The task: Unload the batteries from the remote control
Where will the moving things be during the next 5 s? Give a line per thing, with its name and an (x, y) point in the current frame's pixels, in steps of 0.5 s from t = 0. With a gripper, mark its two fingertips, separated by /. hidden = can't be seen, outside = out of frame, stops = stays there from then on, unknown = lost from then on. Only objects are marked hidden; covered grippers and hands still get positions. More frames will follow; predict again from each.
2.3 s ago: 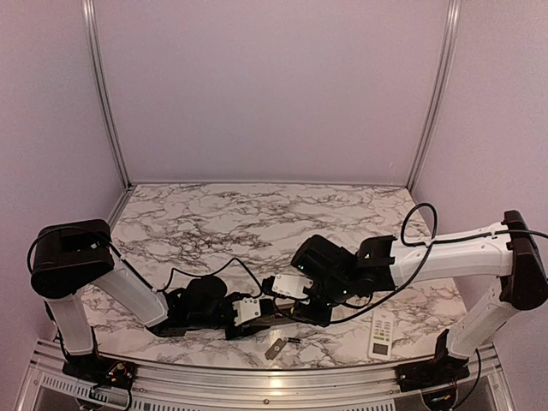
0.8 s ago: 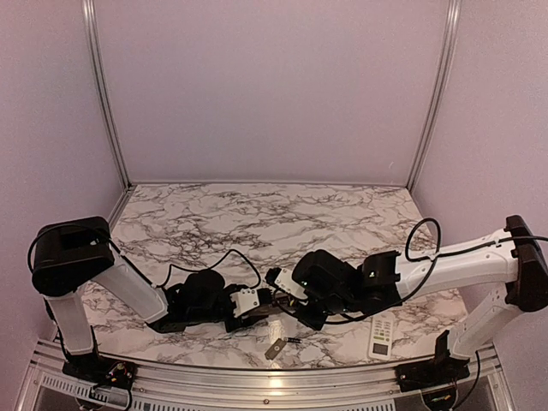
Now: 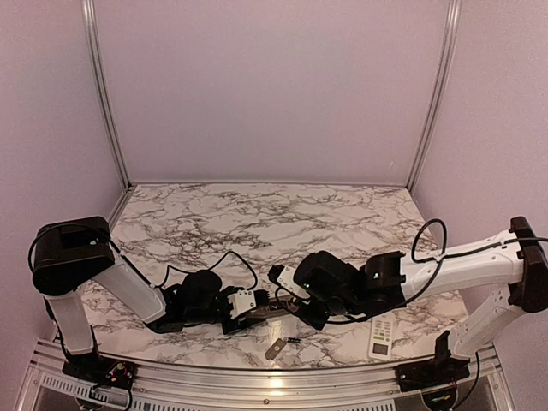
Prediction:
yellow screwdriver: (296, 302) (295, 305) hidden hidden hidden hidden hidden hidden hidden hidden (282, 314)
robot's right gripper: (296, 304)/(299, 299) (293, 311)/(295, 305) (293, 317)/(295, 311) (294, 315)/(295, 309) (293, 313)/(295, 308) (291, 314)/(292, 308) (289, 313)/(291, 307) (286, 316)/(288, 311) stops

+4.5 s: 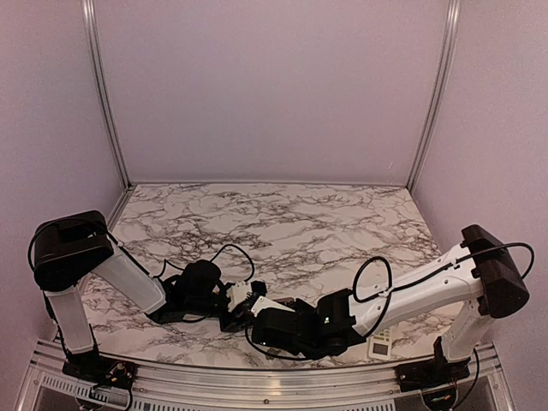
gray-brown remote control: (267, 308) (267, 307) (266, 307) (266, 306) (267, 305) (267, 302) (266, 300) (263, 298) (254, 286) (237, 267) (212, 261)
yellow screwdriver: hidden (282, 314) (281, 314) (282, 314) (284, 312) (286, 311) hidden hidden hidden hidden (330, 275)
robot's left gripper: (258, 303)/(262, 320) (257, 302)/(261, 319) (257, 302)/(261, 318) (257, 301)/(260, 318) (257, 300)/(261, 317) (257, 298)/(262, 315) (256, 297)/(261, 314) (251, 295)/(257, 312) (245, 284)/(253, 301) (223, 262)/(239, 273) (199, 264)/(216, 270)
robot's right gripper: (283, 319)/(287, 314) (285, 316)/(289, 312) (284, 316)/(288, 312) (284, 316)/(288, 312) (287, 315)/(290, 311) (290, 312)/(294, 308) (292, 303)/(296, 298) (296, 300)/(300, 296) (311, 284)/(316, 281) (324, 276)/(329, 274) (324, 272)/(329, 270)

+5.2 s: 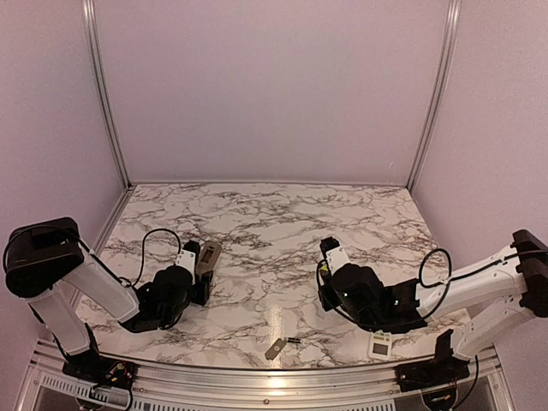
gray-brown remote control: (205, 264) (202, 272) stops
yellow screwdriver: (330, 275) (322, 271) (314, 275) (311, 280) (309, 284) (308, 286) stops
robot's left gripper: (194, 268)/(211, 273) (191, 277)/(208, 280) (183, 276)/(214, 282) (179, 262)/(211, 266) (178, 265)/(209, 271) (179, 265)/(210, 271) (179, 264)/(210, 271) (181, 261)/(212, 270) (185, 254)/(217, 262) stops
robot's right gripper: (322, 271)/(327, 269) (311, 269)/(315, 267) (304, 274)/(309, 272) (301, 278)/(305, 276) (300, 284)/(304, 281) (299, 283)/(302, 280) (302, 289)/(309, 285) (302, 290)/(314, 282) (300, 279)/(326, 267) (329, 290)/(364, 283) (349, 312)/(385, 313)

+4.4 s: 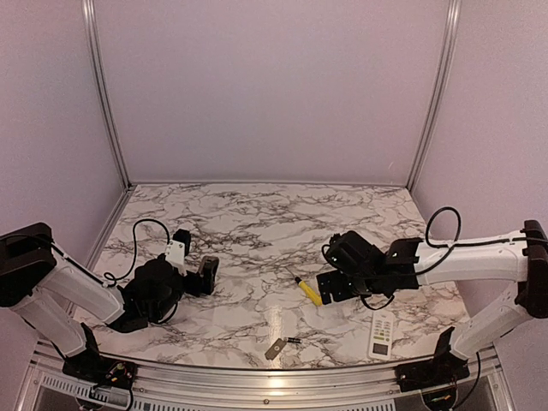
white remote control: (381, 335) (381, 335) (381, 335) (381, 334) (374, 323) (350, 291) (326, 266) (310, 252) (293, 238) stops
robot's left gripper: (184, 253)/(216, 262) (186, 252)/(217, 261) (187, 253)/(218, 262) (187, 253)/(218, 262) (189, 253)/(220, 263) (193, 254)/(223, 264) (201, 256)/(229, 269) (227, 264)/(244, 286) (251, 262)/(261, 289) (265, 249)/(280, 268) (278, 251)/(291, 265)
robot's right gripper: (320, 287)/(355, 278) (347, 306)/(382, 306) (358, 326)/(394, 328) (366, 338)/(393, 340) (369, 334)/(386, 335) (341, 296)/(359, 296) (317, 276)/(333, 275) (298, 265)/(311, 260) (283, 245)/(298, 242) stops

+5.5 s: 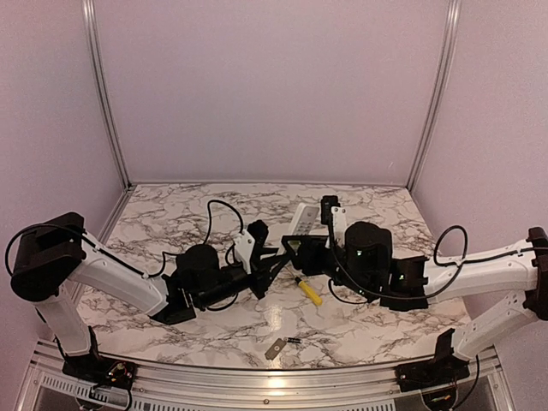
white remote control: (295, 235) (280, 248) (277, 261) (280, 269) (278, 270) (278, 269) (278, 266) (278, 262) (278, 256) (280, 262) (292, 251)
robot's left gripper: (283, 251)/(287, 256) (268, 261)/(272, 267) (261, 260)/(265, 266) (262, 270)/(265, 276) (262, 272)/(264, 277) (261, 272)/(263, 277) (259, 270)/(261, 275) (260, 271)/(262, 277) (258, 265)/(261, 271) (260, 262)/(271, 289) (251, 236)/(278, 275)
robot's right gripper: (284, 239)/(301, 239) (299, 225)/(329, 228) (297, 238)/(324, 243) (293, 234)/(320, 242) (297, 256)/(323, 264) (289, 264)/(309, 271) (291, 262)/(305, 268) (287, 261)/(300, 267) (290, 249)/(293, 252) (290, 256)/(293, 258) (302, 241)/(305, 242)

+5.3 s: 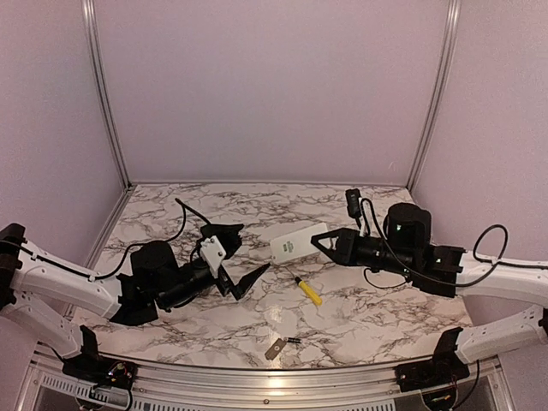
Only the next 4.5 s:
white remote control: (300, 243) (303, 241) (291, 252) (279, 266) (268, 275) (257, 283) (257, 276) (261, 267) (264, 262) (261, 256)
robot's left gripper: (242, 227)/(269, 265) (253, 249)/(264, 277) (251, 261)/(256, 284) (251, 271)/(257, 289) (247, 285)/(251, 299) (243, 289)/(245, 306) (247, 266)/(248, 280) (248, 257)/(248, 266) (252, 251)/(251, 259) (254, 251)/(253, 260)
robot's right gripper: (313, 239)/(315, 240) (320, 236)/(322, 235) (310, 250)/(310, 248) (297, 264)/(297, 262) (279, 274)/(279, 272) (274, 280)/(274, 278) (275, 270)/(275, 267) (281, 261)/(280, 258) (282, 258)/(280, 255) (281, 252)/(280, 249)

